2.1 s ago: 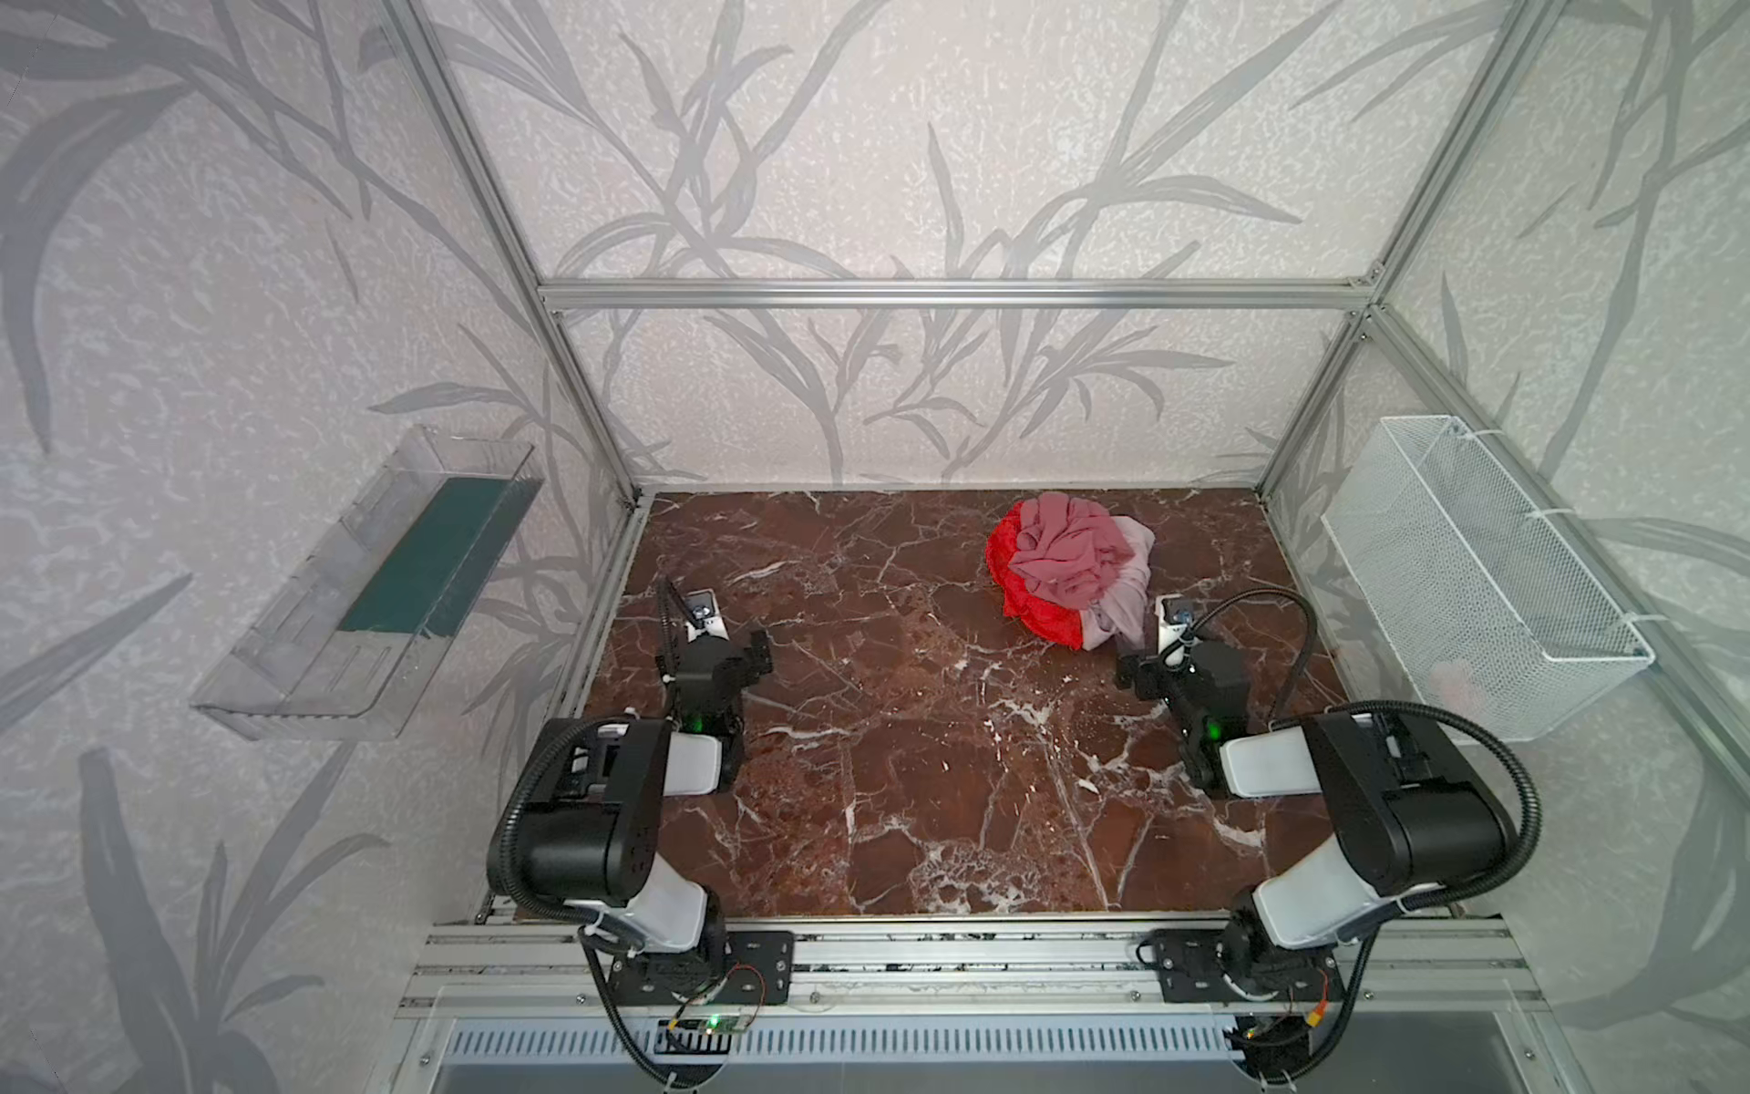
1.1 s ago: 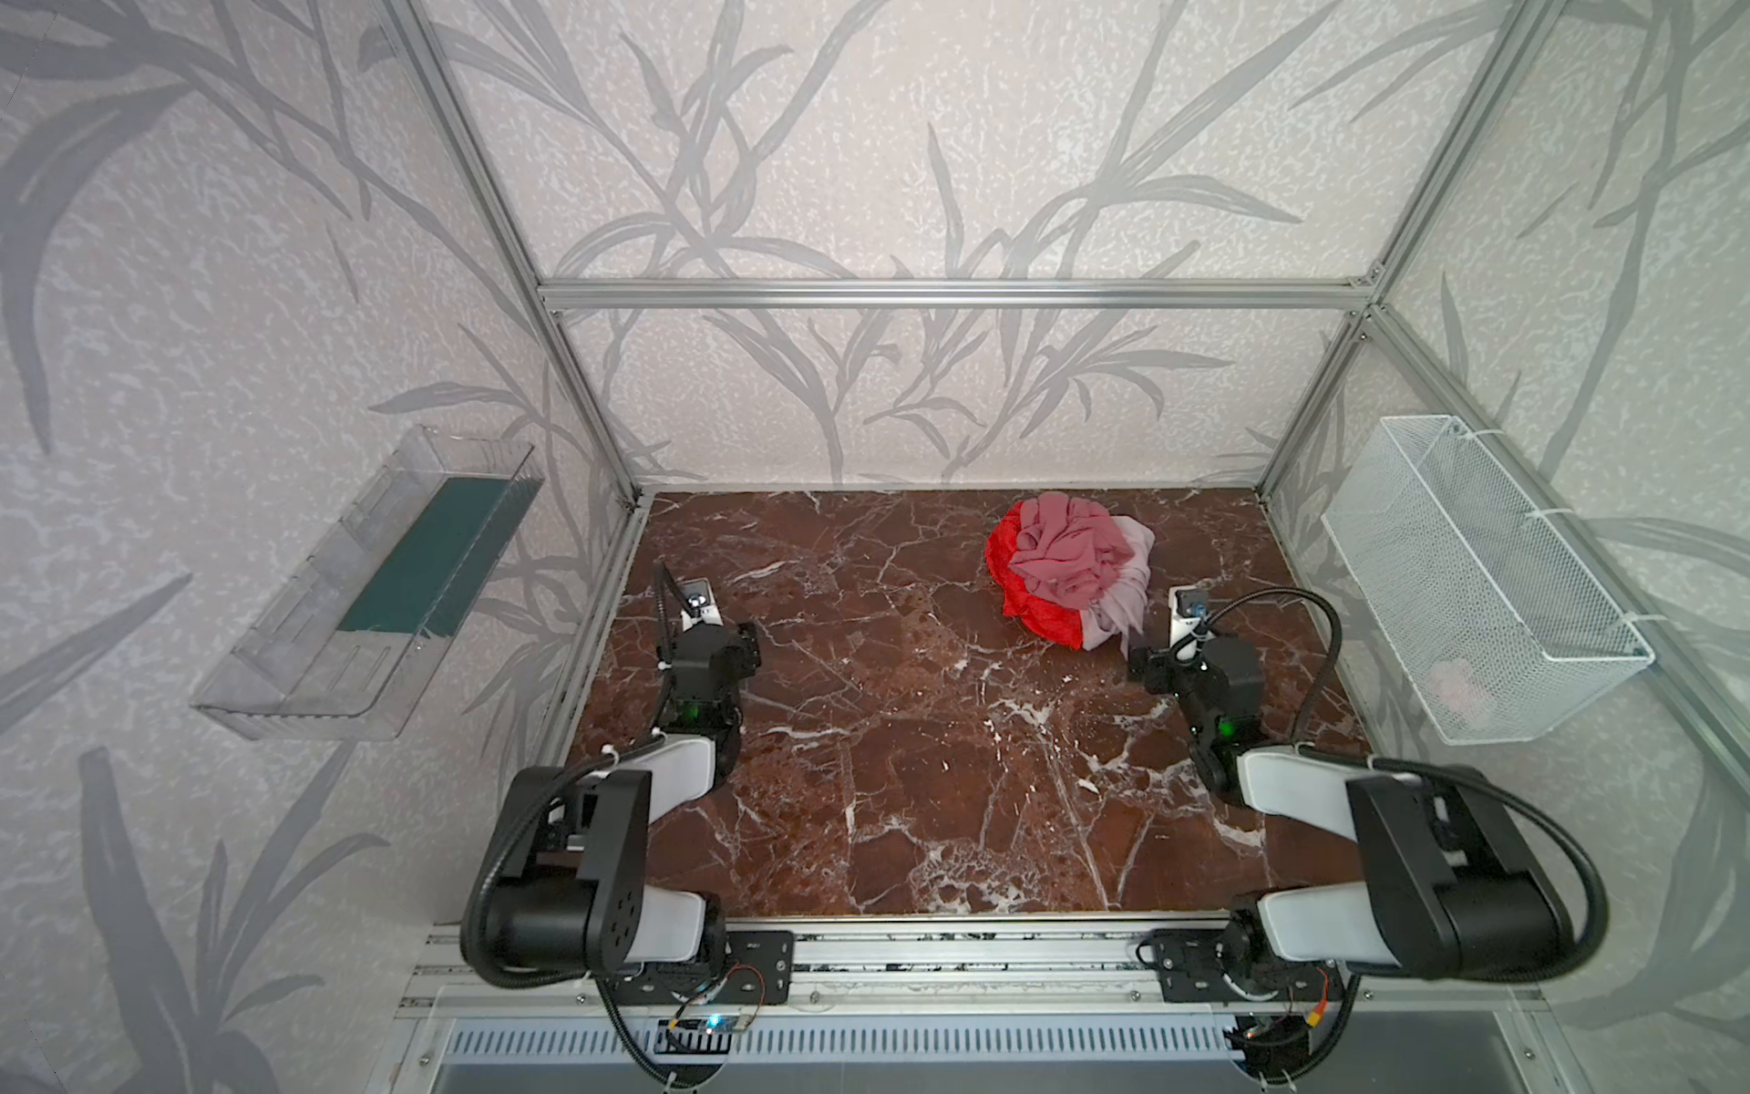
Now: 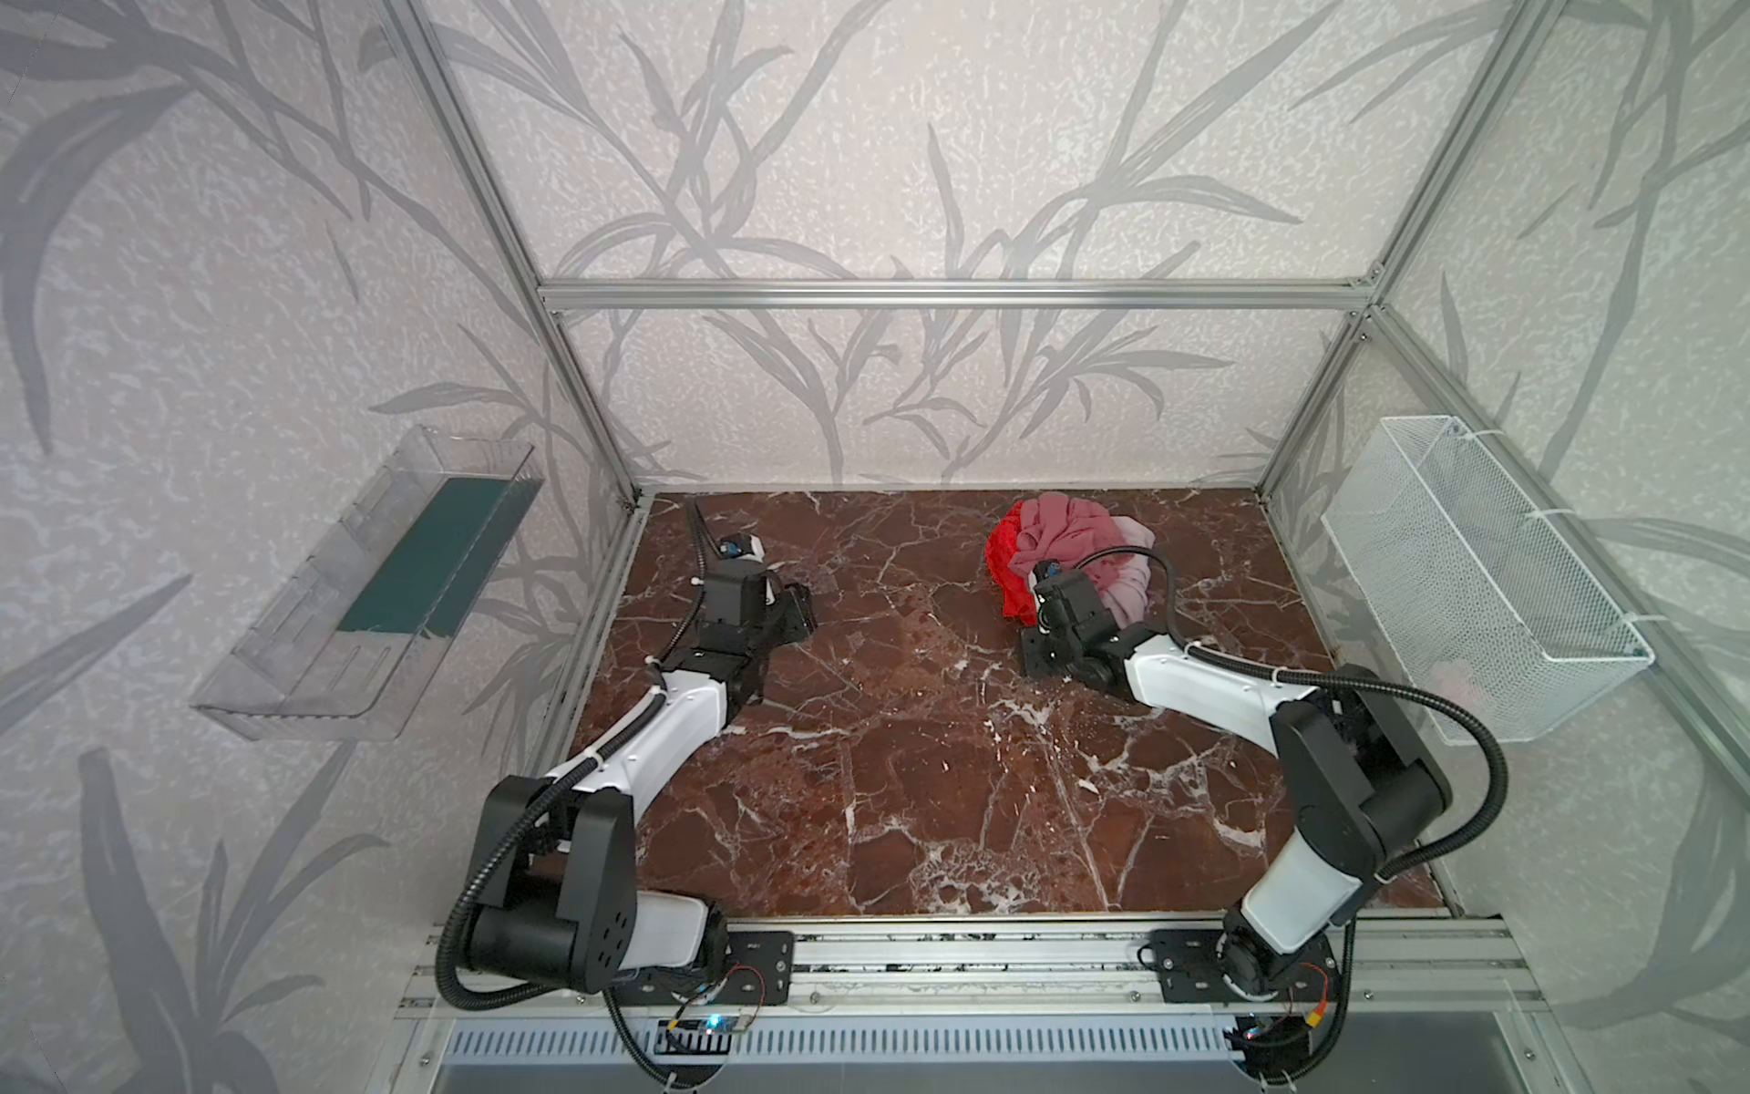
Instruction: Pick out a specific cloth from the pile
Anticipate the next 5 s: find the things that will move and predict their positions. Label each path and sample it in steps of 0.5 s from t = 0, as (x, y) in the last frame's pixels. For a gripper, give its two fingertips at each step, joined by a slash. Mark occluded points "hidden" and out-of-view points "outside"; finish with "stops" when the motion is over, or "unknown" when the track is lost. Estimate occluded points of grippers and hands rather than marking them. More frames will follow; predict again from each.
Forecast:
red cloth: (1039, 583) (1039, 583) (1039, 583) (1038, 584) (1043, 595) (1060, 621) (1057, 635) (1055, 635) (1085, 652) (1134, 669) (1148, 625)
dusty rose cloth: (1066, 550) (1072, 549) (1073, 547) (1075, 548) (1075, 553) (1076, 563) (1079, 577) (1080, 580) (1076, 586) (1075, 598) (1075, 603)
robot's right gripper: (1016, 643)/(1051, 637) (1014, 614)/(1049, 614) (1027, 598)/(1054, 599) (1045, 597)/(1046, 597) (1081, 589)/(1082, 589) (1099, 601)/(1115, 604) (1094, 646)/(1126, 652) (1097, 655)/(1118, 659) (1123, 623)/(1124, 624) (1160, 578)/(1161, 578) (1192, 512)/(1193, 512)

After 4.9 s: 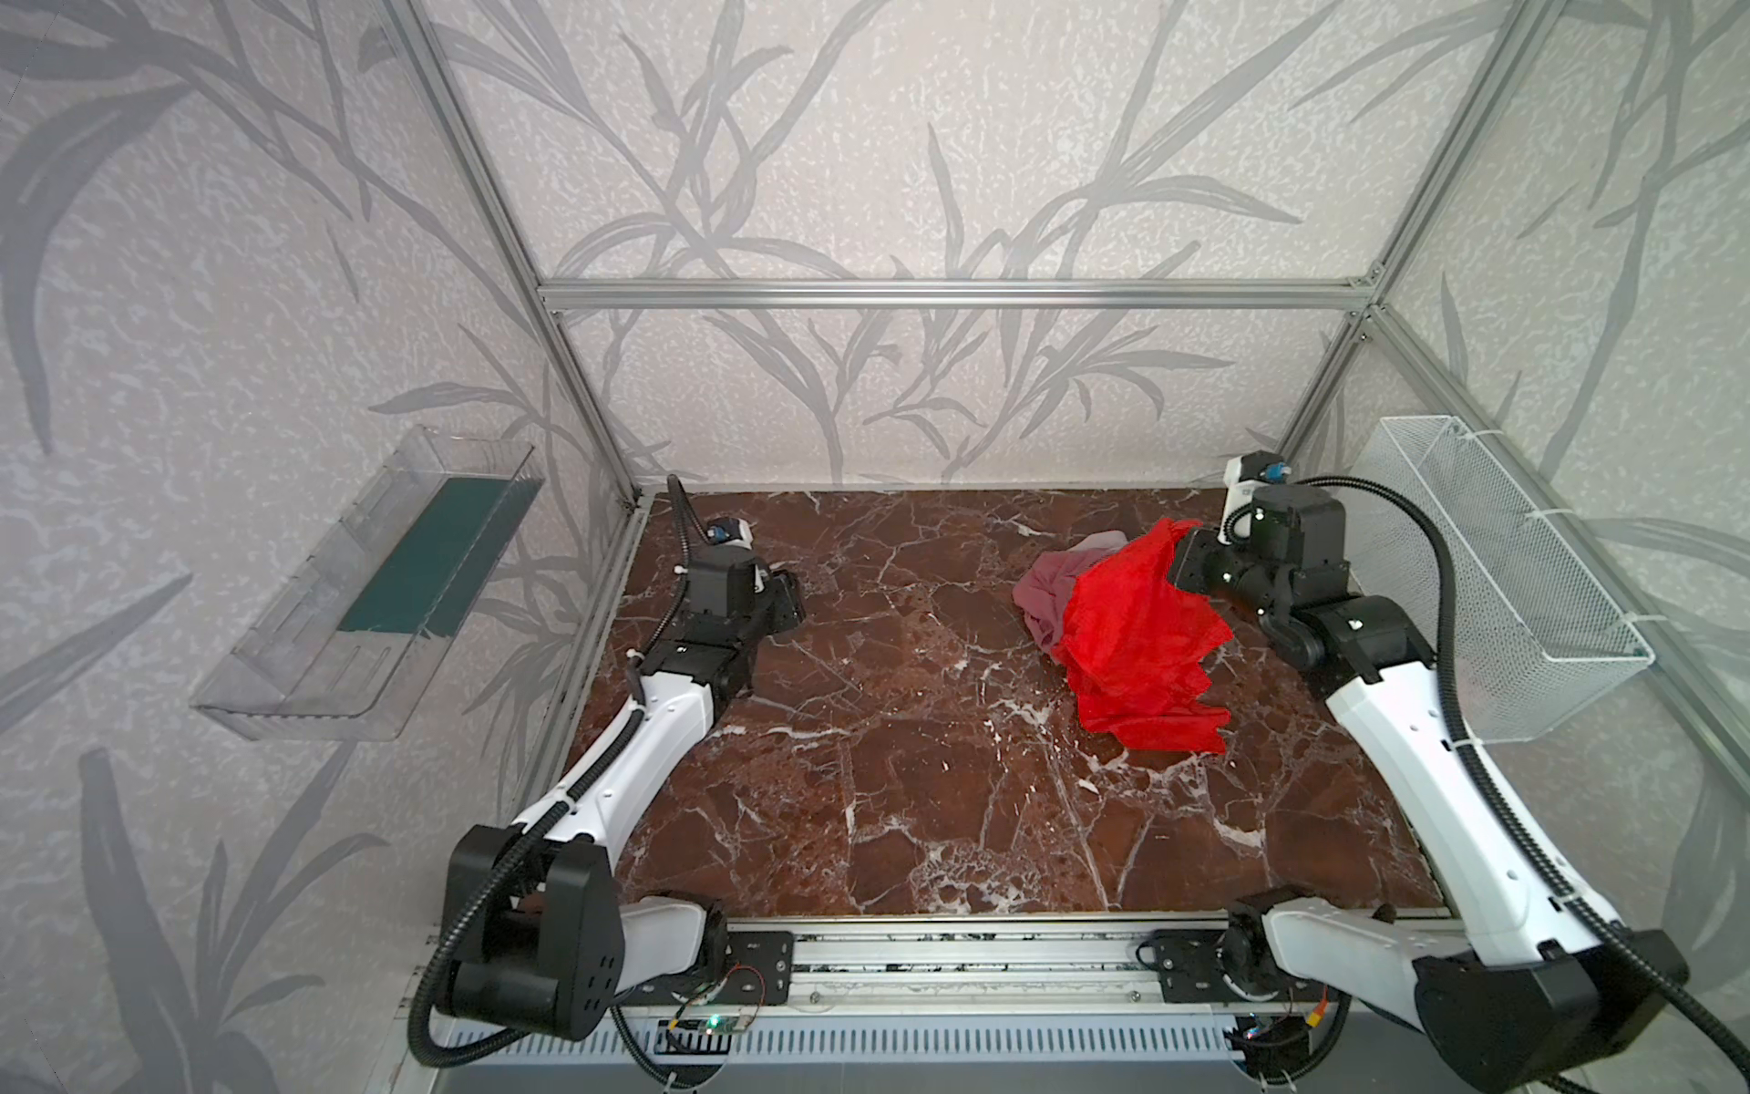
red cloth: (1140, 643) (1170, 577) (1107, 484) (954, 539) (868, 580) (820, 637) (807, 667) stops
robot's left gripper: (759, 588)/(796, 578) (760, 564)/(798, 555) (740, 554)/(781, 544) (705, 573)/(750, 563) (689, 592)/(736, 583) (689, 608)/(736, 599) (690, 610)/(736, 602) (747, 602)/(788, 595) (840, 623)/(876, 622) (883, 655)/(916, 656) (900, 661)/(930, 664)
robot's right gripper: (1182, 533)/(1183, 533) (1219, 434)/(1220, 434) (1141, 339)/(1142, 338) (971, 387)/(972, 387) (826, 456)/(827, 456) (749, 545)/(749, 545) (717, 618)/(742, 611) (806, 627)/(833, 621) (946, 639)/(973, 633) (1038, 661)/(1068, 659) (1059, 666)/(1090, 665)

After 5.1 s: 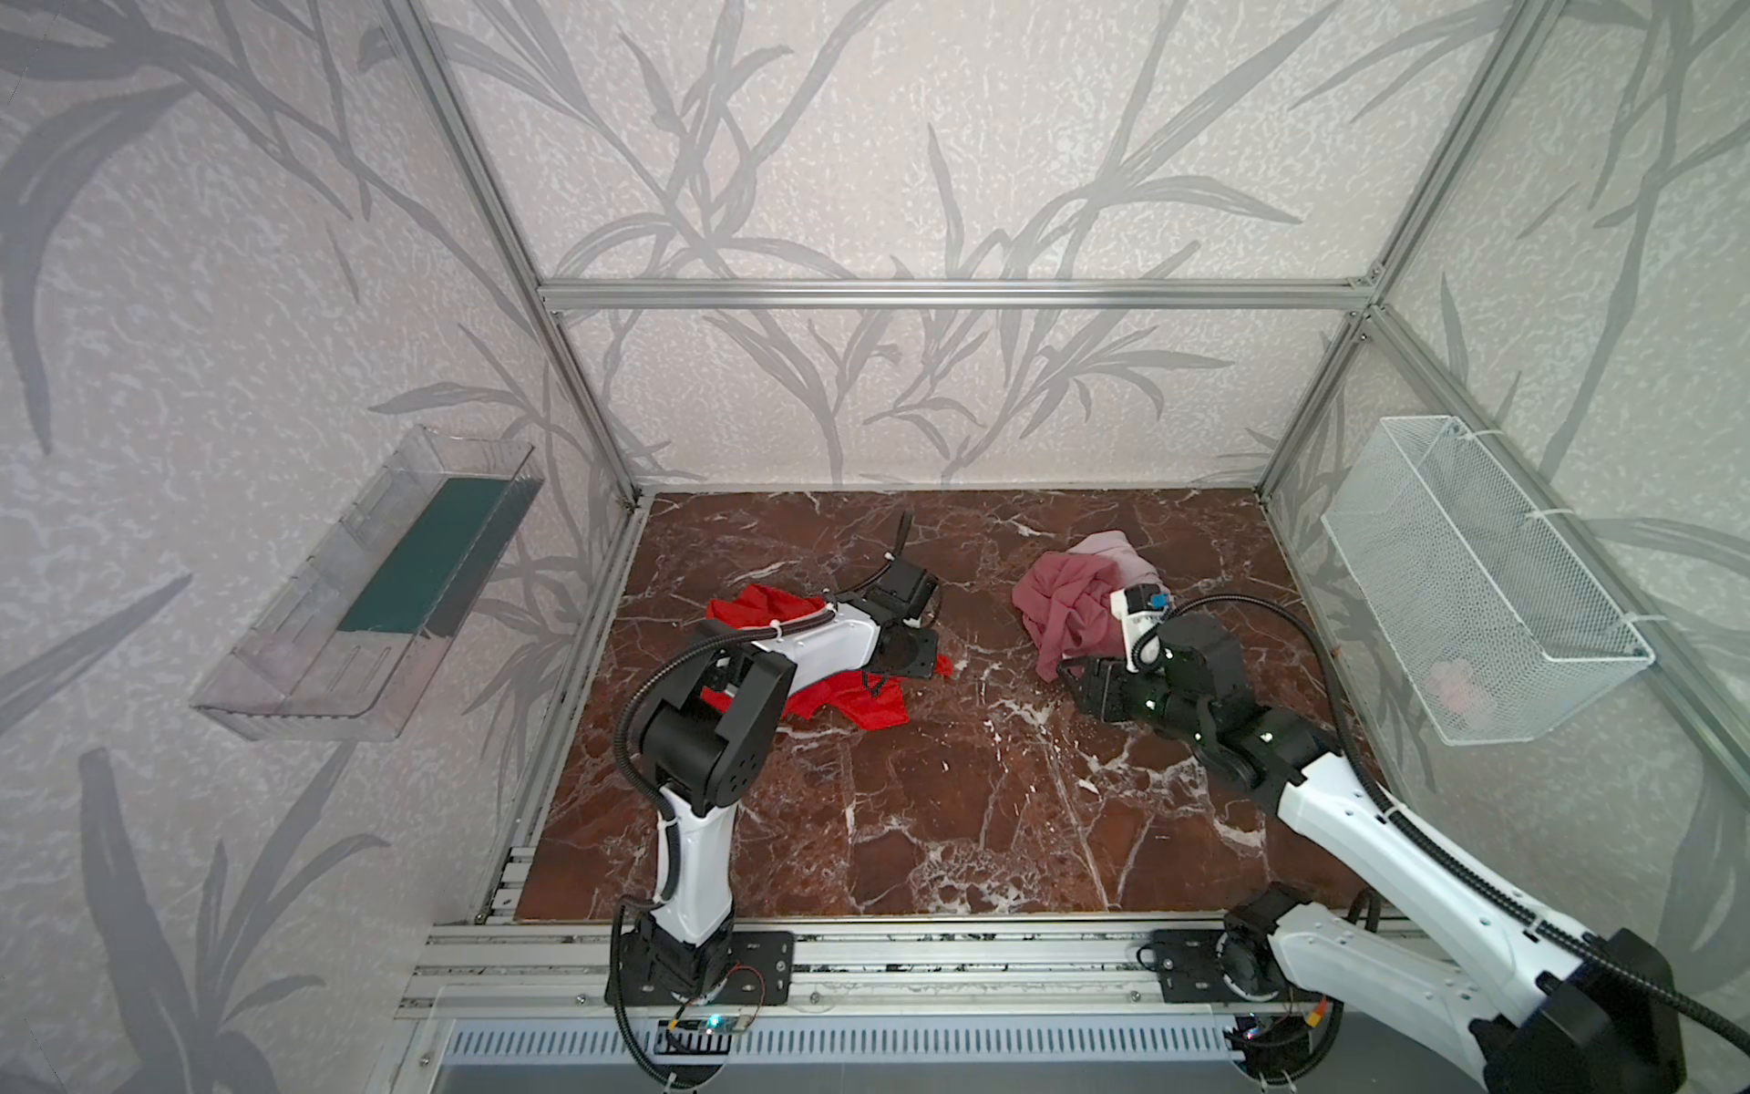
red cloth: (809, 667) (809, 667) (809, 667) (809, 667) (809, 667) (809, 667) (840, 667) (898, 648) (890, 647) stops
robot's left gripper: (902, 659)/(930, 662) (913, 658)/(913, 658) (926, 635)/(926, 635) (912, 620)/(958, 624) (914, 656)/(956, 662) (927, 657)/(927, 657) (943, 607)/(943, 607) (929, 548)/(929, 548) (814, 613)/(814, 613) (792, 667)/(792, 667) (788, 657)/(808, 653)

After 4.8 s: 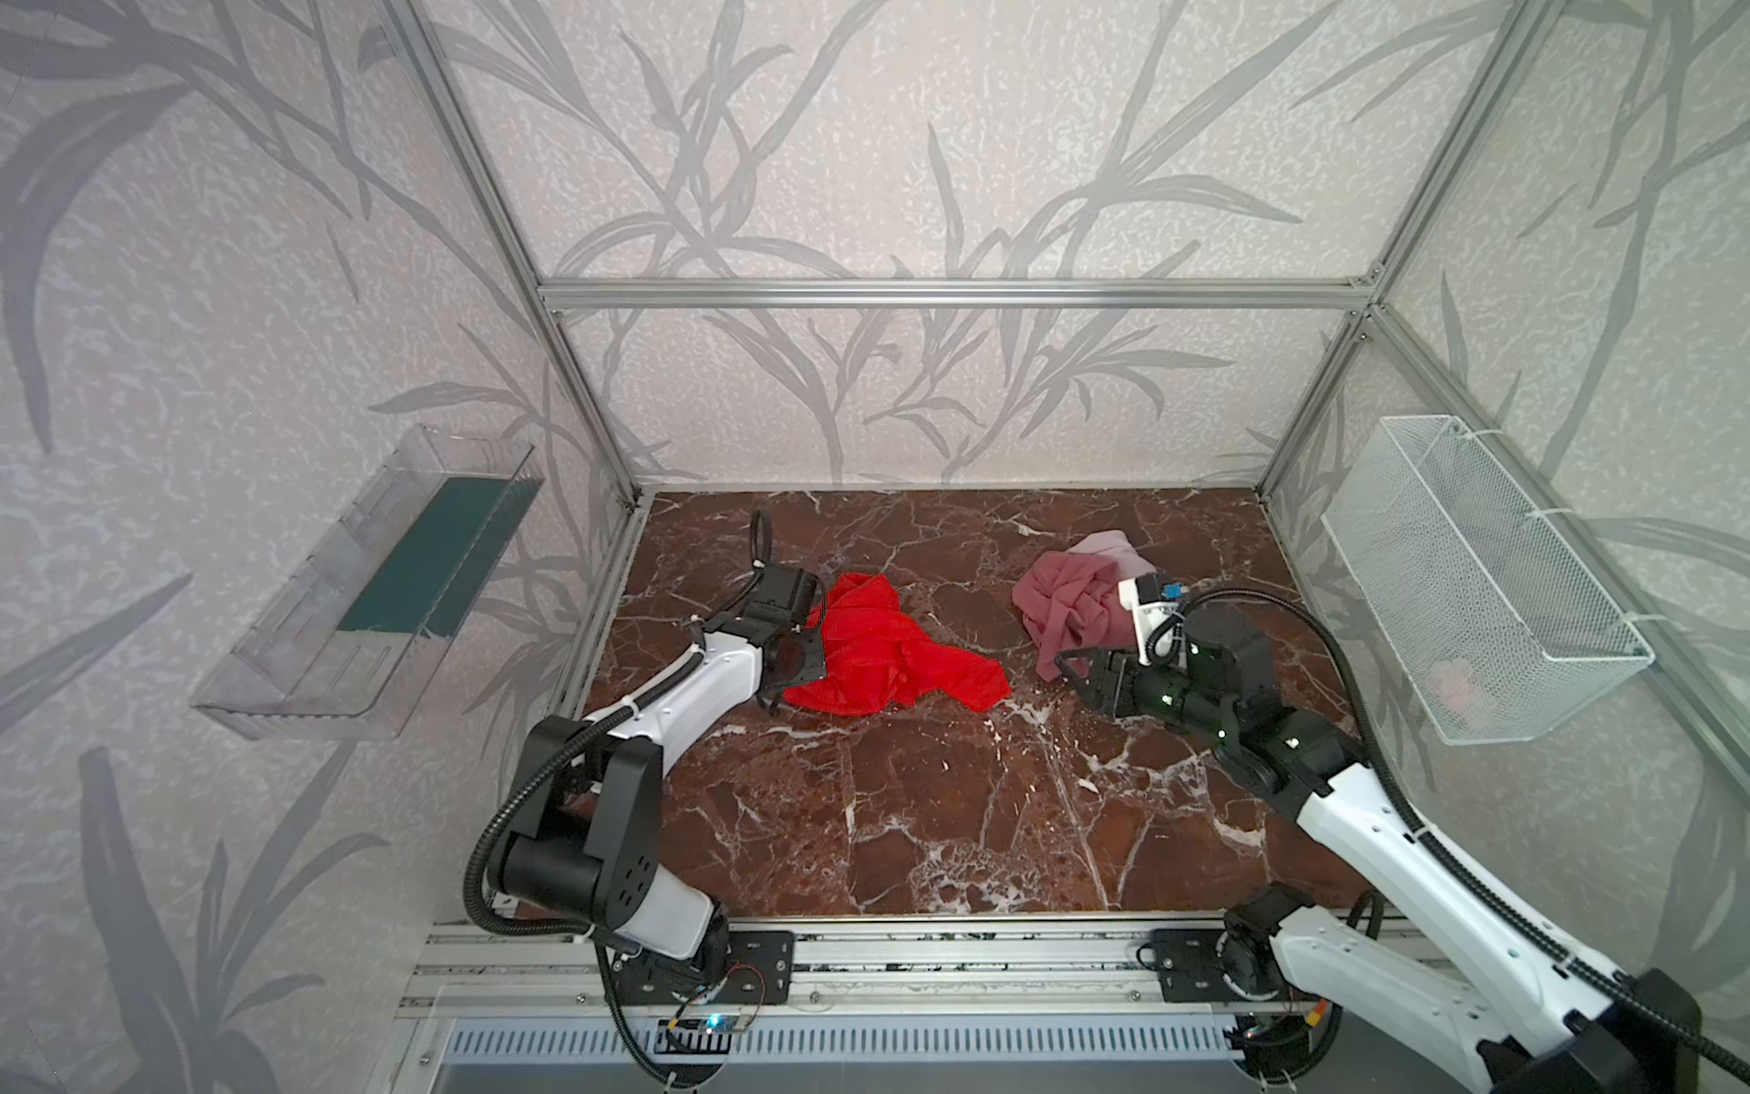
red cloth: (883, 651) (883, 655) (883, 656) (883, 656) (883, 656) (871, 652) (841, 644) (818, 645) stops
robot's left gripper: (790, 665)/(800, 662) (785, 626)/(811, 621) (905, 623)/(940, 629) (954, 664)/(994, 674) (963, 672)/(1002, 685) (962, 678)/(963, 678) (876, 593)/(876, 593) (794, 630)/(794, 630) (778, 645)/(783, 643) (792, 638)/(828, 631) (816, 633)/(850, 629)
robot's right gripper: (1058, 658)/(1086, 656) (1062, 659)/(1090, 657) (1070, 657)/(1100, 656) (1106, 646)/(1136, 647) stops

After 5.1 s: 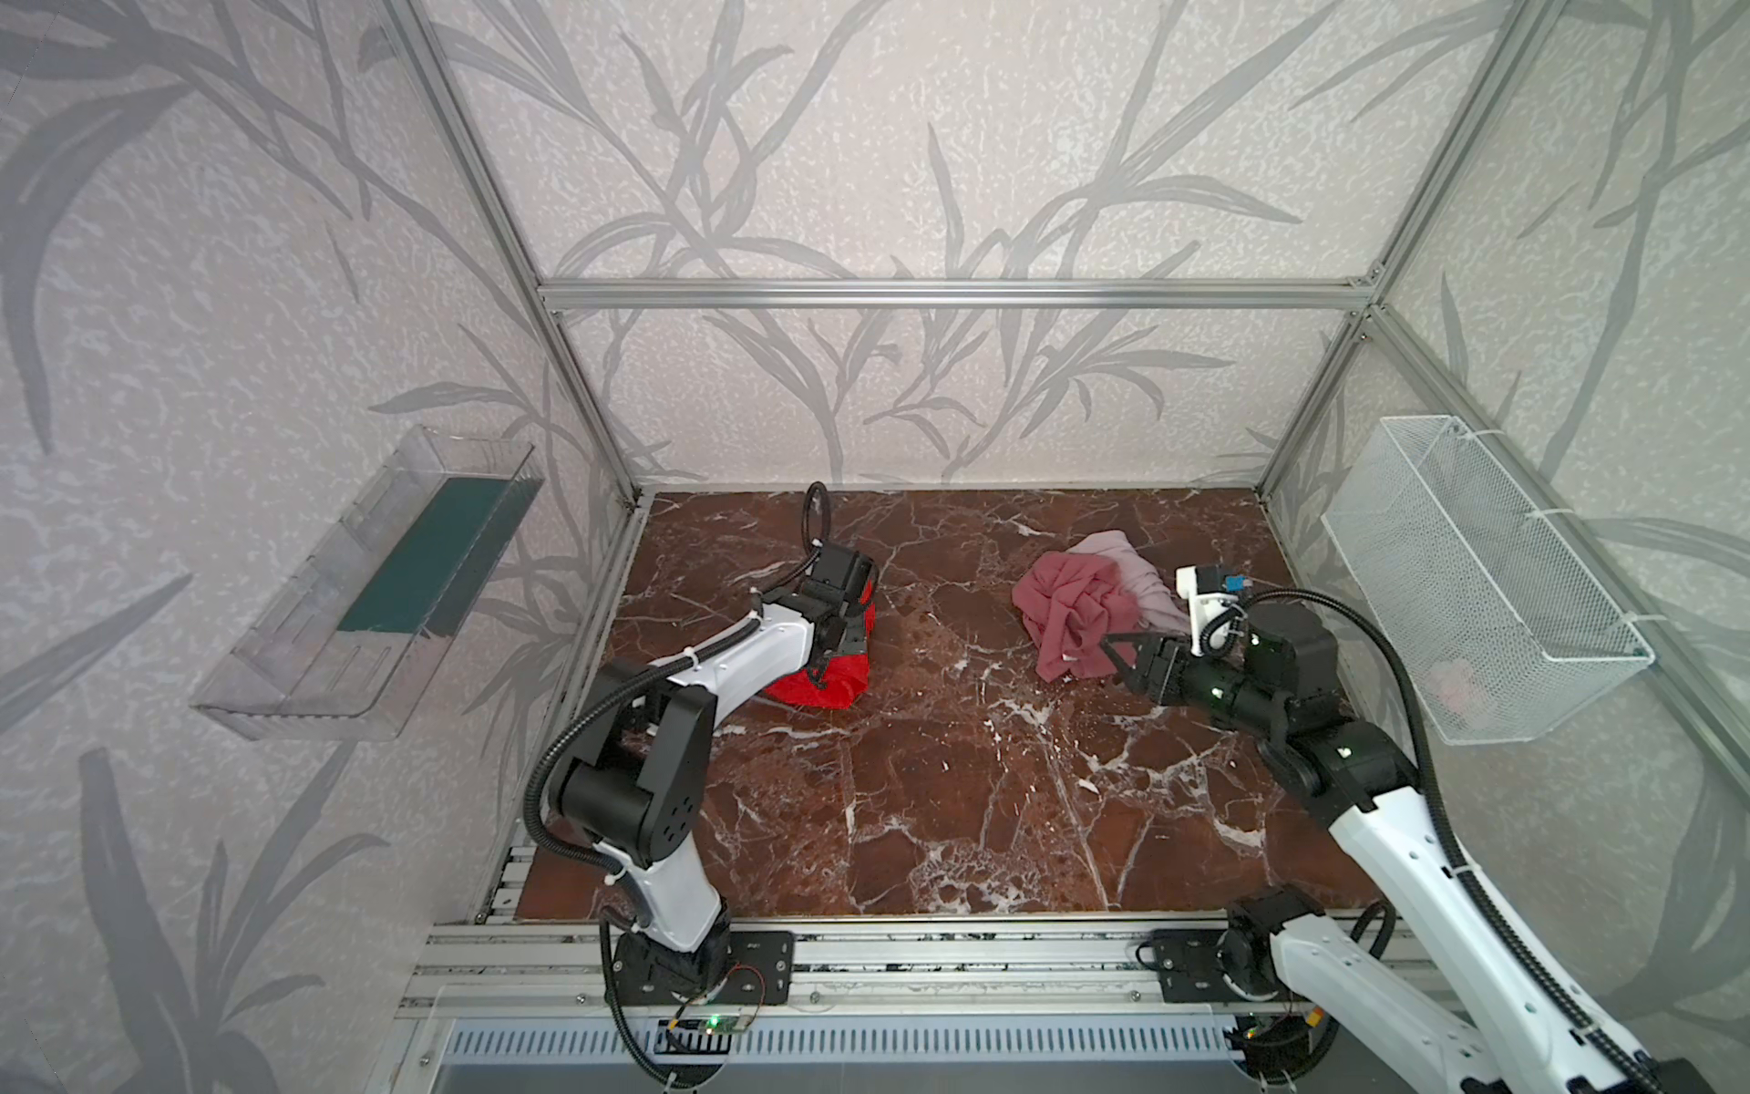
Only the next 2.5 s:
red cloth: (818, 648) (748, 623) (735, 616) stops
robot's left gripper: (811, 633)/(844, 629) (740, 611)/(771, 600) (731, 579)/(785, 561) (686, 656)/(755, 640) (672, 648)/(737, 631) (680, 643)/(745, 630)
robot's right gripper: (1103, 640)/(1131, 642) (1099, 641)/(1128, 645) (1122, 625)/(1155, 628) (1148, 677)/(1193, 675) (1130, 654)/(1186, 648) (1120, 636)/(1184, 627)

